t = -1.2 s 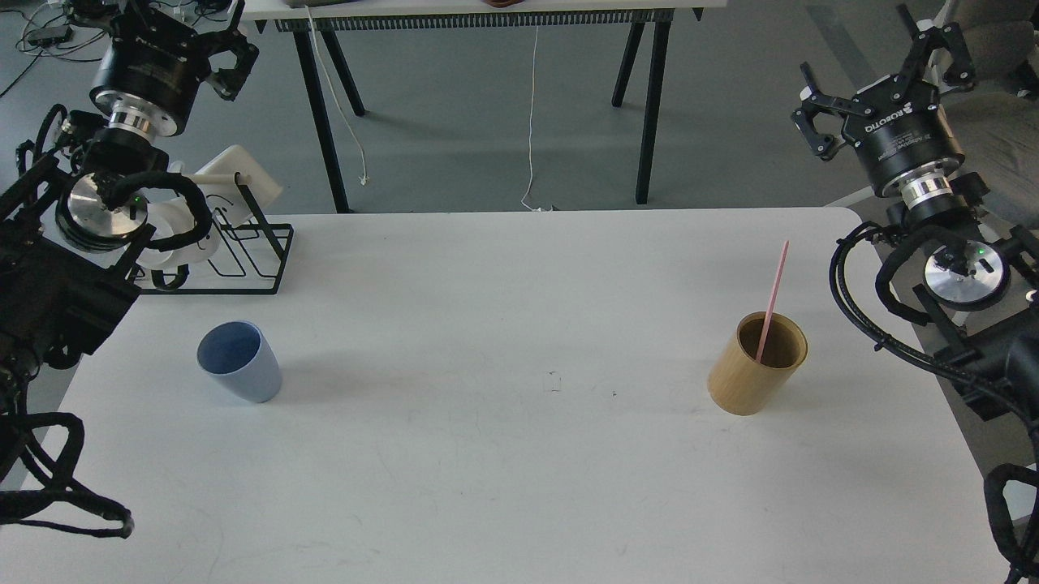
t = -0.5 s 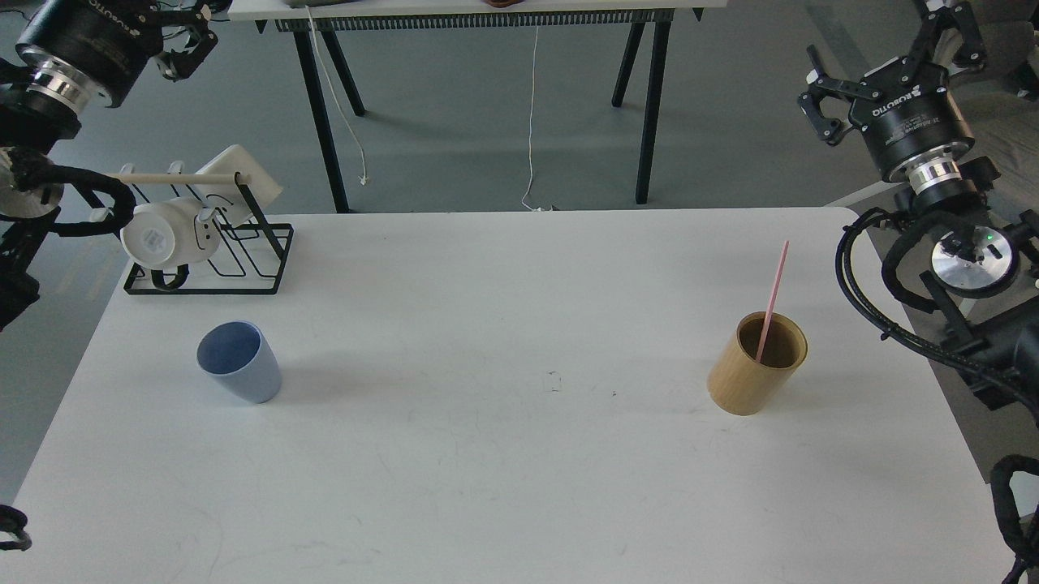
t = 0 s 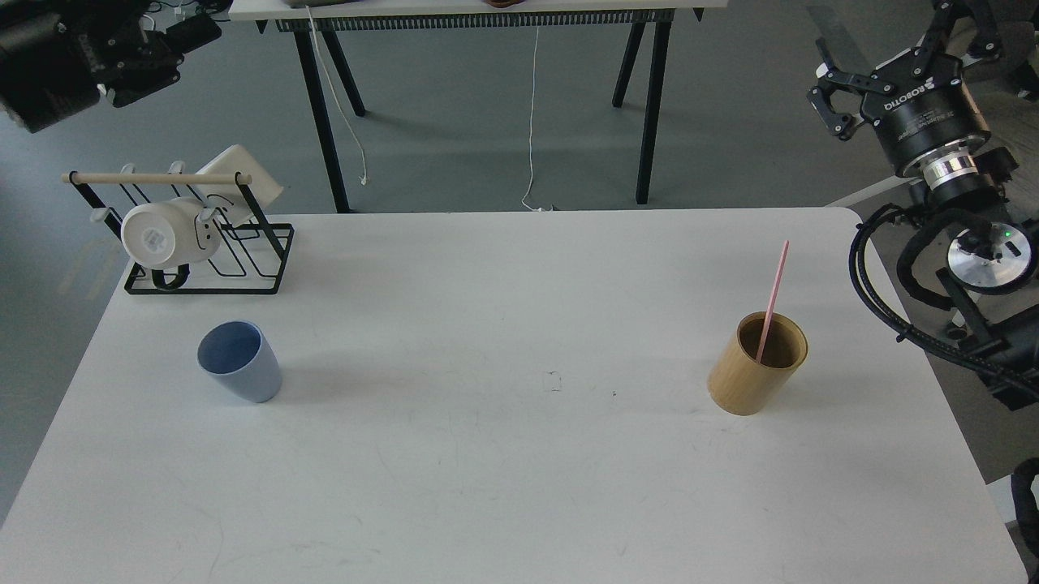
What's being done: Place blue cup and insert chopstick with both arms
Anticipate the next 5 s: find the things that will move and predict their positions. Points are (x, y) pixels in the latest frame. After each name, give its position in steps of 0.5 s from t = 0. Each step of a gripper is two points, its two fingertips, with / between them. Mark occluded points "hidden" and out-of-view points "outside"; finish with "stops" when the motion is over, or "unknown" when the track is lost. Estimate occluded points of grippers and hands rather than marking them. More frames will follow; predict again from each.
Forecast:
blue cup: (240, 362) (240, 362) (240, 362) (240, 362) (244, 359) (288, 332) (405, 314) (549, 358) (579, 386) stops
robot's left gripper: outside/(209, 37) (200, 184)/(150, 186) (224, 312)/(176, 289) (223, 330)/(190, 312) (212, 338)/(209, 336) (243, 284)/(242, 284) (430, 273)/(429, 272) (558, 313)/(556, 311) (572, 352)/(567, 342) (600, 305)/(566, 263) (580, 104)/(529, 117)
robot's right gripper: outside/(828, 38) outside/(829, 43) outside/(825, 50) outside/(826, 48) outside/(823, 47) outside/(827, 40) outside outside outside outside outside/(867, 25)

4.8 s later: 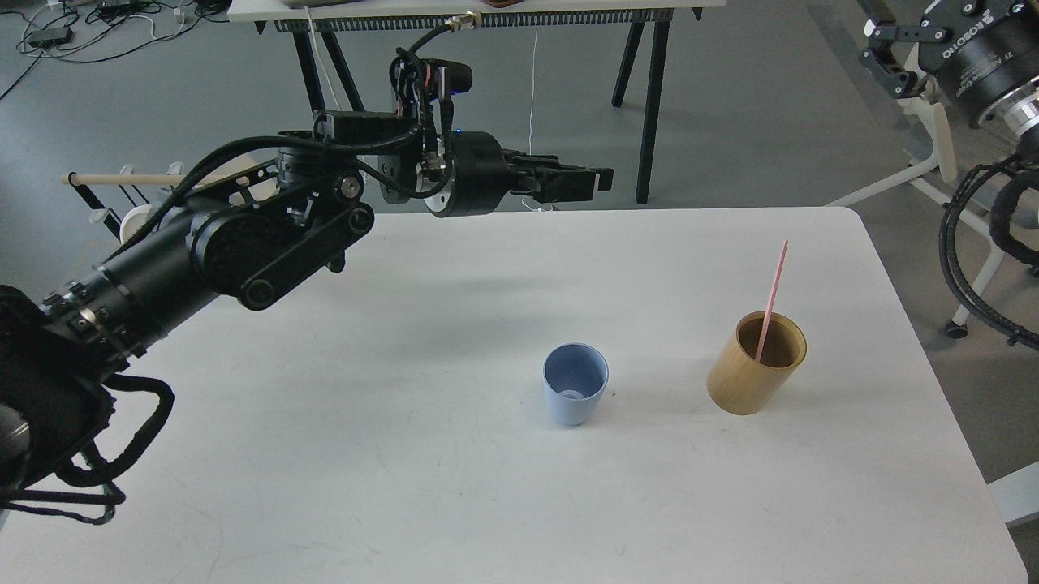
pink chopstick: (768, 320) (768, 320) (768, 320) (768, 320) (769, 320) (772, 320) (752, 307) (699, 274) (646, 240) (601, 283) (579, 334)
robot's left gripper: (605, 182)/(550, 167) outside/(413, 8) outside outside outside outside/(217, 14) stops
robot's right gripper: outside (870, 34)/(867, 96) (803, 180)/(848, 188) (775, 271)/(810, 271) (771, 289)/(789, 288) (774, 288)/(782, 288) (768, 280)/(772, 280) (809, 160)/(813, 158) (665, 173)/(668, 172) (592, 249)/(595, 248) (570, 286)/(598, 276)

